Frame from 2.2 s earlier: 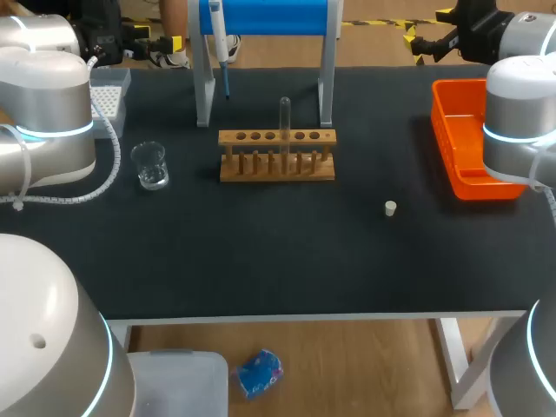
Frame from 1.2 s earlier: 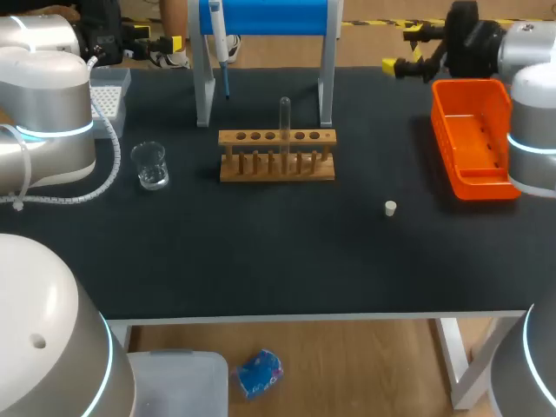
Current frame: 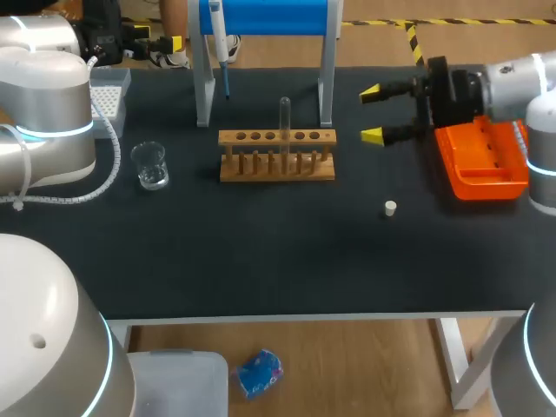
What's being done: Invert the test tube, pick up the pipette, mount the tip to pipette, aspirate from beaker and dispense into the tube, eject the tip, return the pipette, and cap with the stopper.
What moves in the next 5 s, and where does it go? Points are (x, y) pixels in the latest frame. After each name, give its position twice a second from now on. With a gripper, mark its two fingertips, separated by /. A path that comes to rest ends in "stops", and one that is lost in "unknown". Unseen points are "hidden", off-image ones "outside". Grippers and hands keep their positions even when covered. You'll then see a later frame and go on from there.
robot's left gripper: (150, 31)/(179, 39) (158, 28)/(185, 40) (172, 64)/(198, 84) (185, 72)/(207, 96) (207, 115)/(224, 145) stops
robot's right gripper: (359, 134)/(358, 101) (353, 138)/(349, 105) (353, 138)/(349, 105) (353, 138)/(349, 105) (353, 138)/(349, 105) (353, 138)/(349, 105) (344, 124)/(337, 92) (321, 137)/(316, 105) (299, 133)/(296, 101) (282, 124)/(278, 95) (275, 125)/(270, 97)

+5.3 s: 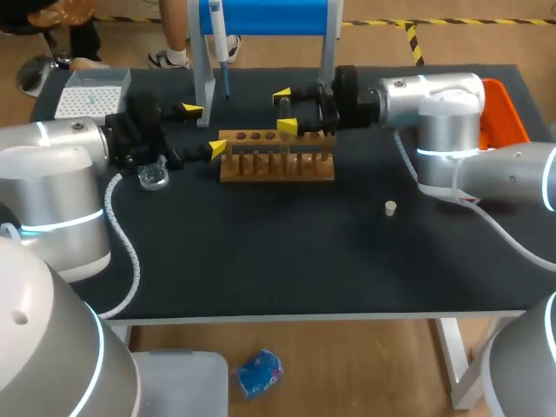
clear glass test tube: (285, 136) (283, 132) (284, 127) (285, 124) (286, 117) (288, 111) (292, 107) (298, 105) (301, 109) (302, 109) (302, 114)
robot's right gripper: (274, 124)/(270, 101) (270, 119)/(269, 112) (271, 110)/(270, 104) (272, 107)/(271, 101) (274, 97)/(273, 91) (276, 87)/(274, 81) (279, 83)/(278, 77) (285, 76)/(284, 74) (283, 76)/(282, 79) (284, 76)/(283, 82) (282, 86)/(282, 93)

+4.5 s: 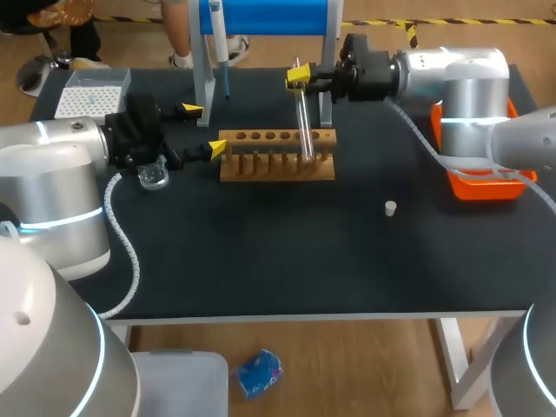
robot's left gripper: (204, 112)/(224, 141) (204, 112)/(224, 141) (204, 112)/(224, 141) (204, 112)/(224, 141) (222, 108)/(239, 148) (241, 100)/(252, 149) (259, 110)/(267, 155) (277, 115)/(281, 158) (326, 116)/(321, 153) (324, 111)/(319, 145) (324, 119)/(320, 140)
robot's right gripper: (284, 76)/(283, 82) (282, 86)/(282, 93) stops

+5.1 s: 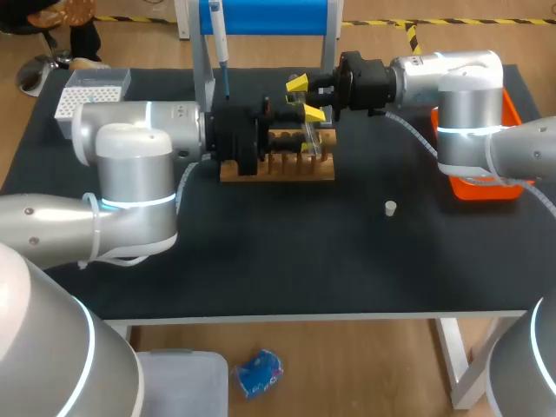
clear glass test tube: (304, 115) (305, 112) (305, 112) (305, 112) (305, 112) (305, 112) (305, 112) (305, 107) (304, 94) (301, 84) (291, 84)
robot's left gripper: (325, 120)/(322, 140) (325, 127)/(323, 135) (325, 127)/(323, 135) (325, 127)/(323, 135) (325, 127)/(323, 135) (325, 127)/(323, 135) (325, 127)/(323, 135) (322, 119)/(321, 128) (321, 84)/(320, 95) (313, 76)/(312, 87) (310, 64)/(310, 74)
robot's right gripper: (284, 89)/(283, 97) (284, 84)/(283, 101) (285, 75)/(283, 110) (324, 92)/(323, 109) (324, 106)/(331, 102) (344, 127)/(348, 103) (348, 135)/(346, 108) stops

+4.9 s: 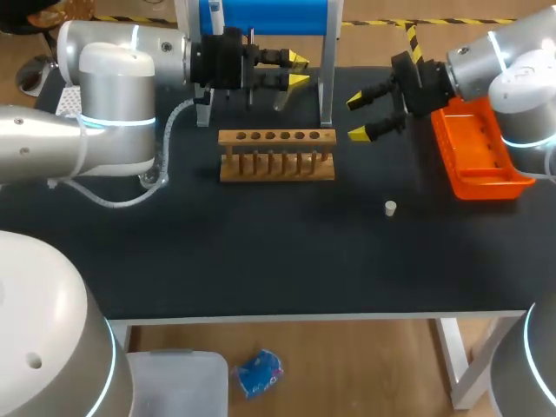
clear glass test tube: (291, 83) (291, 88) (291, 92) (289, 93) (287, 96) (286, 99) (285, 103) (284, 107) (283, 113) (283, 118) (283, 122)
robot's left gripper: (309, 65)/(309, 76) (311, 64)/(312, 74) (307, 67)/(309, 75) (303, 64)/(305, 71) (301, 67)/(303, 74) (298, 68)/(300, 74) (298, 74)/(300, 80) (295, 79)/(297, 85) (293, 86)/(295, 92) (291, 91)/(293, 96) (292, 95)/(294, 100)

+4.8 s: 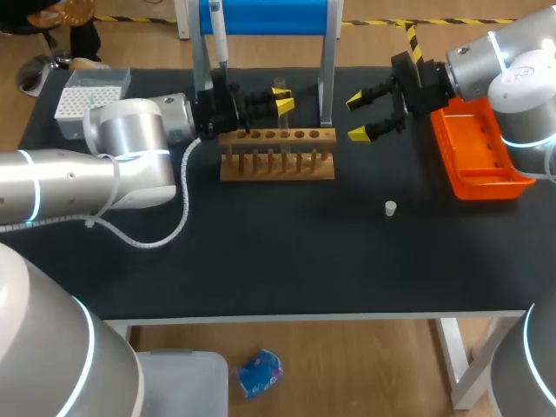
robot's left gripper: (291, 94)/(293, 99) (292, 96)/(294, 102) (285, 81)/(293, 104) (257, 66)/(268, 92) (220, 60)/(234, 88) (182, 56)/(202, 82) (94, 66)/(121, 82) (96, 67)/(123, 83) (61, 74)/(93, 83) (63, 82)/(98, 84) (76, 86)/(95, 86)

